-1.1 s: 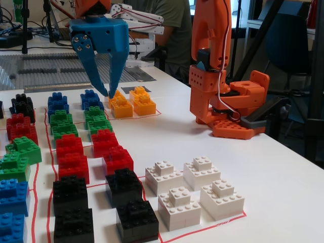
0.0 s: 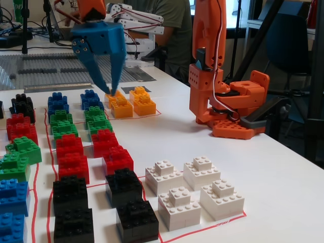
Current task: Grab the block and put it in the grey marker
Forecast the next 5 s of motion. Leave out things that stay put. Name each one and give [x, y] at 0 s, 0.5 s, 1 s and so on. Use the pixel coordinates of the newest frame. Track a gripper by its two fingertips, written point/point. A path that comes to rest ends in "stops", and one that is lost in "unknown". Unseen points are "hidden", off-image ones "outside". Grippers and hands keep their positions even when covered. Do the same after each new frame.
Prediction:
orange lego block: [139, 95] [139, 95] [139, 95] [139, 95] [139, 95] [139, 95] [139, 95] [138, 96] [142, 95] [135, 84] [129, 75]
gripper: [112, 98]/[112, 98] [115, 82]/[115, 82] [119, 59]/[118, 59] [141, 62]/[136, 62] [151, 71]/[136, 73] [150, 82]/[133, 85] [149, 90]/[132, 94] [145, 94]/[131, 98] [145, 94]/[135, 96] [141, 80]/[131, 82] [137, 72]/[127, 73]

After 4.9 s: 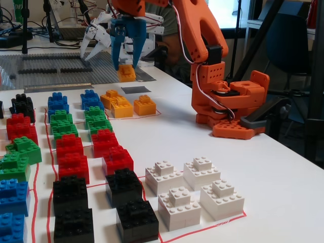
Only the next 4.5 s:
orange lego block: [127, 73] [137, 83] [140, 86] stops
gripper: [134, 71]/[124, 72] [144, 79]/[134, 80] [146, 88]/[137, 89] [146, 89]/[128, 92] [145, 73]/[131, 74] [128, 61]/[127, 61] [106, 78]/[106, 78] [107, 85]/[107, 85] [114, 87]/[114, 87] [114, 87]/[114, 87]

